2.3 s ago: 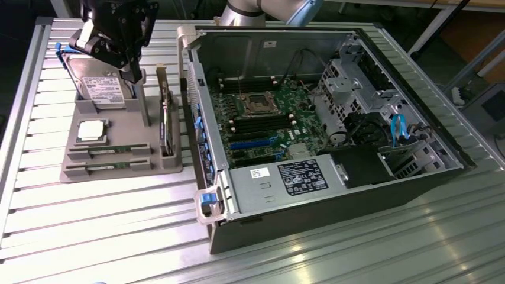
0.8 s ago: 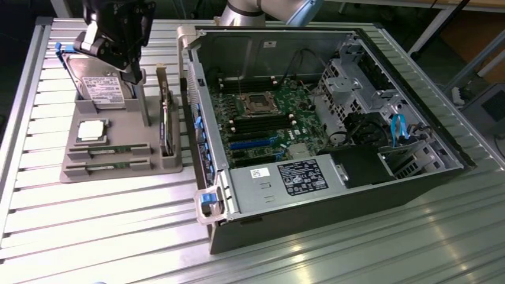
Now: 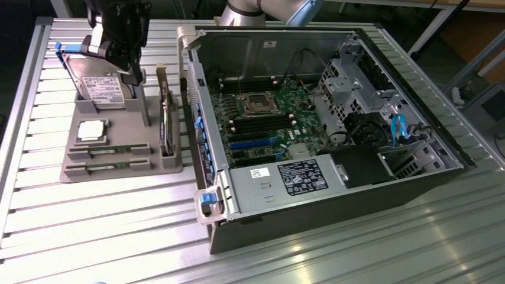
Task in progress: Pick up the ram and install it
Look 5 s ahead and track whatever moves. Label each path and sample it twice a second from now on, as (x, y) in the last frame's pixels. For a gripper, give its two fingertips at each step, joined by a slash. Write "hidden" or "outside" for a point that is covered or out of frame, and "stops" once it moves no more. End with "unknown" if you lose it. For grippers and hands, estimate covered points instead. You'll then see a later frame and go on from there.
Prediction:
black robot gripper: (131, 83)/(135, 77) (131, 84)/(135, 78) (132, 84)/(135, 79) (133, 85)/(135, 80) (134, 86)/(136, 81) (134, 87)/(136, 81) (135, 88)/(136, 82) (135, 89)/(136, 83) (129, 91)/(130, 84) (129, 94)/(130, 87) (130, 97)/(131, 91)

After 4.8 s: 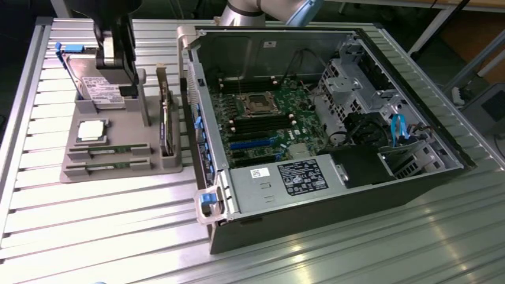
black robot gripper: (129, 95)/(130, 89) (130, 99)/(131, 93) (131, 102)/(132, 96) (131, 104)/(132, 98) (132, 106)/(133, 100) (132, 108)/(133, 102) (133, 109)/(134, 103) (133, 111)/(134, 105) (134, 112)/(135, 106) stops

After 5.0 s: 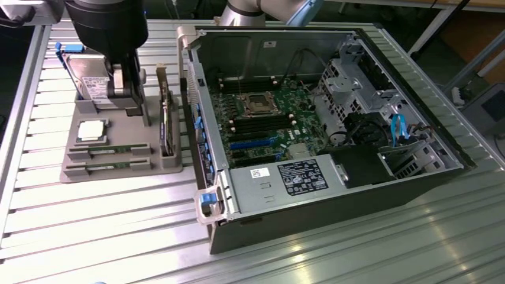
black robot gripper: (134, 116)/(135, 110) (134, 118)/(135, 112) (135, 120)/(135, 114) (135, 123)/(136, 116) (135, 124)/(136, 118) (135, 126)/(136, 120) (136, 128)/(136, 121) (136, 129)/(137, 123) (133, 131)/(134, 125) (130, 133)/(131, 127) (128, 135)/(128, 128)

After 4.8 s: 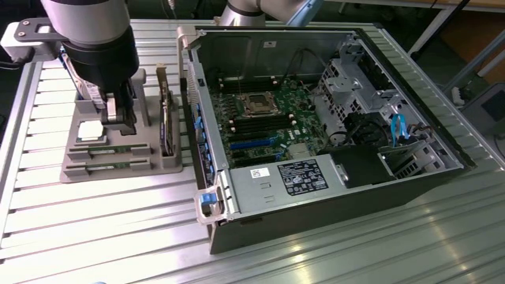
black robot gripper: (129, 134)/(129, 128) (126, 135)/(127, 129) (124, 136)/(125, 130) (122, 137)/(123, 131) (121, 138)/(121, 132) (119, 139)/(120, 133) (115, 141)/(115, 135) (114, 143)/(114, 137) (114, 144)/(114, 138) (111, 152)/(112, 145) (109, 159)/(110, 152)

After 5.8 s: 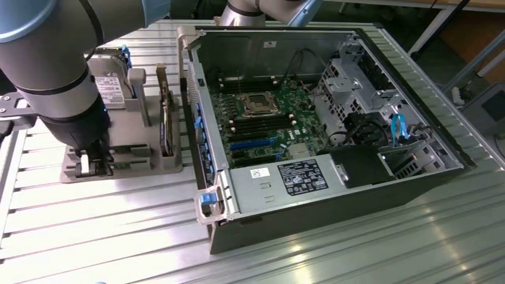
green RAM stick: (108, 166) (108, 166) (108, 166) (108, 166) (108, 166) (108, 164) (108, 163) (107, 161) (105, 158) (103, 155) (100, 151)
black robot gripper: (106, 171)/(107, 163) (107, 171)/(108, 163) (108, 170)/(109, 163) (109, 169)/(110, 163) (110, 168)/(111, 163) (110, 166)/(111, 162) (110, 164)/(111, 160) (110, 162)/(111, 159) (108, 159)/(109, 156) (107, 156)/(107, 152) (105, 152)/(105, 148)

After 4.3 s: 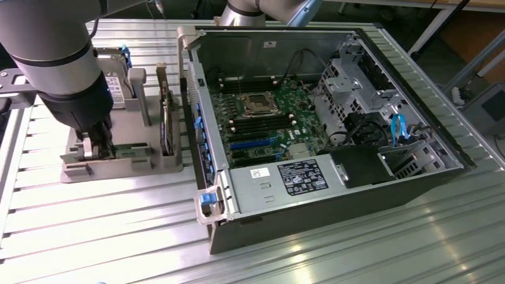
green RAM stick: (104, 156) (101, 152) (99, 149) (97, 146) (96, 143) (94, 141) (93, 137) (90, 133) (87, 128) (85, 124) (83, 120)
black robot gripper: (107, 157)/(108, 154) (105, 154)/(106, 150) (104, 150)/(104, 146) (102, 148)/(103, 144) (101, 146)/(102, 141) (100, 143)/(101, 138) (98, 140)/(99, 135) (95, 136)/(96, 131) (93, 131)/(94, 126) (91, 126)/(92, 122) (89, 123)/(90, 118)

